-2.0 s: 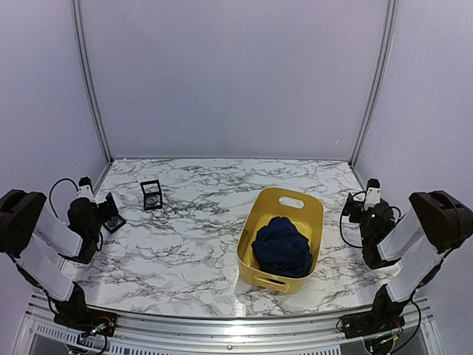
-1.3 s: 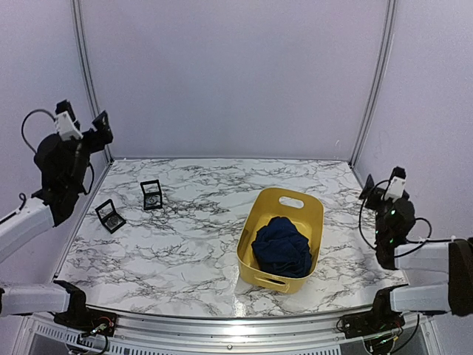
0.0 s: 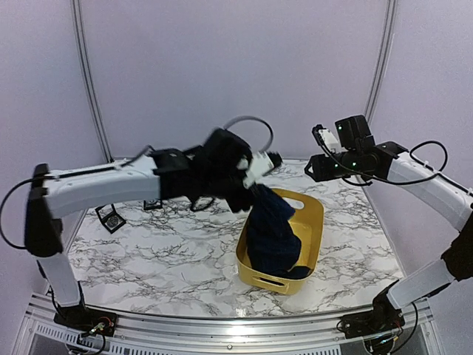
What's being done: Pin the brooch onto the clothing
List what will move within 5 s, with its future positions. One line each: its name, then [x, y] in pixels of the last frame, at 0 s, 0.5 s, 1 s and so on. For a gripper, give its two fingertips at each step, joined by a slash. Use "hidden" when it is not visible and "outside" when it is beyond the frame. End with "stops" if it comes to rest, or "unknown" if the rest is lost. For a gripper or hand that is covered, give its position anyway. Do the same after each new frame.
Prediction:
navy T-shirt: [273, 238] [166, 177] [140, 160] [169, 174] [161, 174] [246, 206] [253, 233] [254, 233] [256, 230] [253, 206] [243, 203]
yellow plastic basket: [280, 241] [278, 236] [294, 210] [322, 169] [333, 165] stops
robot's left gripper: [256, 190]/[256, 190] [56, 66]/[56, 66] [113, 76]/[113, 76] [125, 76]/[125, 76] [153, 88]/[153, 88] [217, 91]/[234, 97] [211, 181]/[229, 199] [199, 258]/[210, 286] [209, 273]/[209, 273] [123, 134]/[123, 134] [143, 98]/[143, 98]
robot's right gripper: [305, 171]/[316, 169] [264, 219]/[264, 219] [320, 172]/[320, 172] [347, 161]/[347, 161] [351, 146]/[359, 144] [317, 90]/[345, 86] [290, 179]/[310, 173] [285, 249]/[306, 240] [294, 239]/[294, 239] [335, 99]/[335, 99] [316, 70]/[316, 70]

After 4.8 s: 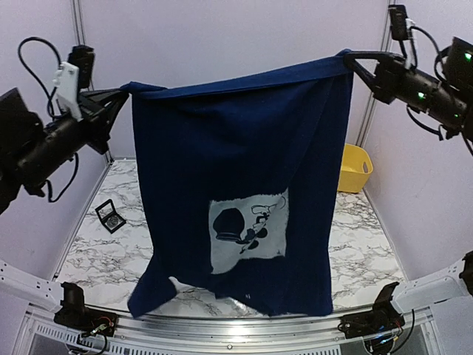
navy T-shirt: [240, 189] [248, 232] [253, 240] [254, 243] [254, 243] [257, 241] [259, 240] [259, 240] [252, 252] [249, 257] [250, 255]
robot's left gripper: [126, 92]/[126, 92] [179, 121]/[179, 121] [194, 152]/[215, 162] [172, 176]/[181, 179] [177, 247]/[180, 249] [157, 255]/[159, 256] [134, 238]/[138, 240] [164, 257]/[167, 259] [152, 270]/[156, 272] [155, 219]/[169, 223] [190, 192]/[198, 196]
robot's right gripper: [343, 58]/[343, 58] [302, 128]/[302, 128] [271, 159]/[292, 154] [309, 168]/[316, 167] [328, 237]/[328, 237] [334, 234]/[334, 234] [342, 201]/[345, 201] [260, 265]/[260, 265] [234, 317]/[234, 316] [243, 224]/[244, 223] [286, 190]/[286, 190]

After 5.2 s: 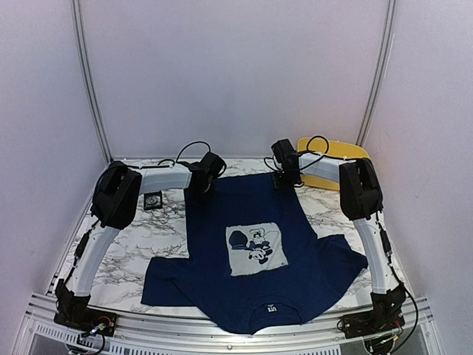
navy T-shirt: [250, 254] [249, 246] stops
robot's left gripper: [192, 187]/[199, 191] [181, 166]/[189, 170] [167, 149]/[181, 155] [155, 252]/[162, 255] [149, 277]/[155, 279] [149, 277]/[155, 280] [156, 260]/[167, 265] [187, 200]/[197, 204] [197, 198]/[206, 203] [183, 182]/[204, 192] [140, 201]/[160, 202]
robot's right gripper: [284, 185]/[284, 185] [278, 175]/[279, 175] [305, 152]/[306, 152] [349, 223]/[349, 223] [346, 231]/[346, 231] [347, 221]/[347, 221] [341, 210]/[341, 210] [247, 285]/[247, 285] [244, 315]/[244, 315] [229, 278]/[236, 268] [230, 225]/[249, 212]

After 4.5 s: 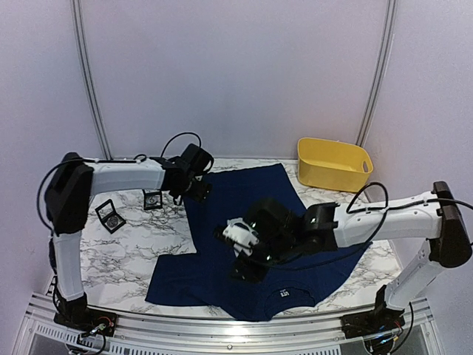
round brooch: [152, 200] hidden hidden hidden hidden hidden hidden [219, 204] [222, 202] [222, 201] [222, 197]
robot's left gripper: [183, 182]/[204, 192] [140, 201]/[160, 202] [146, 196]/[163, 196] [142, 199]/[157, 198] [145, 200]/[157, 199] [145, 200]/[155, 200] [142, 196]/[152, 195] [191, 197]/[200, 203] [222, 196]/[227, 209] [220, 197]/[226, 210] [218, 190]/[227, 211]
robot's right gripper: [229, 278]/[236, 268] [230, 225]/[249, 212] [229, 229]/[249, 216] [229, 231]/[248, 218] [230, 234]/[248, 221] [229, 234]/[247, 221] [229, 230]/[247, 217] [261, 174]/[276, 179] [235, 191]/[242, 196] [226, 203]/[228, 205] [225, 204]/[225, 204]

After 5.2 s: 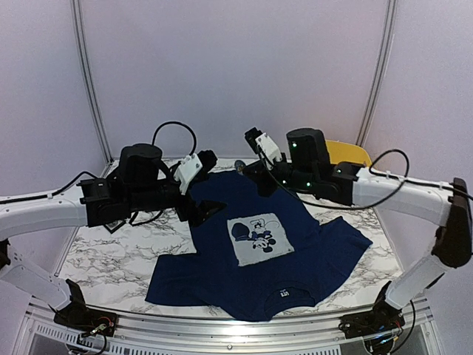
round brooch: [240, 167] [240, 164] [240, 161] [234, 149] [229, 133] [230, 129] [226, 131] [219, 144] [223, 171] [227, 188] [225, 192]
robot's left gripper: [209, 178]/[225, 205] [214, 155]/[225, 165] [222, 147]/[228, 148] [221, 154]/[229, 156] [215, 133]/[220, 131] [225, 138]/[228, 137] [228, 137]/[228, 137] [213, 147]/[213, 147] [220, 181]/[220, 181] [221, 192]/[221, 192] [220, 196]/[220, 196]
robot's right gripper: [243, 173]/[243, 173] [256, 157]/[256, 157] [249, 159]/[248, 159] [243, 146]/[243, 146] [236, 131]/[236, 131] [234, 135]/[234, 135] [234, 139]/[235, 138] [233, 161]/[258, 124] [250, 163]/[252, 142] [237, 195]/[236, 185] [230, 198]/[230, 192]

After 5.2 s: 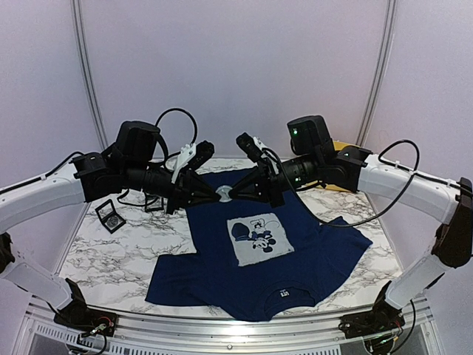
round brooch: [225, 194] [225, 181] [229, 161] [228, 162] [227, 163] [226, 163] [226, 163] [225, 164] [225, 167] [229, 182] [228, 181]
robot's left gripper: [219, 198]/[219, 198] [214, 186]/[217, 194] [215, 155]/[219, 168] [222, 163]/[223, 167] [222, 162]/[222, 163] [222, 164]/[222, 164] [222, 164]/[222, 164] [222, 165]/[222, 165] [221, 169]/[221, 169] [224, 183]/[224, 183] [223, 181]/[223, 181]
robot's right gripper: [230, 195]/[230, 194] [231, 183]/[231, 183] [234, 163]/[234, 163] [231, 166]/[231, 166] [231, 165]/[231, 165] [229, 162]/[230, 156] [226, 167]/[226, 163] [225, 166]/[225, 166] [221, 171]/[222, 170] [240, 205]/[237, 182] [240, 181]/[241, 171]

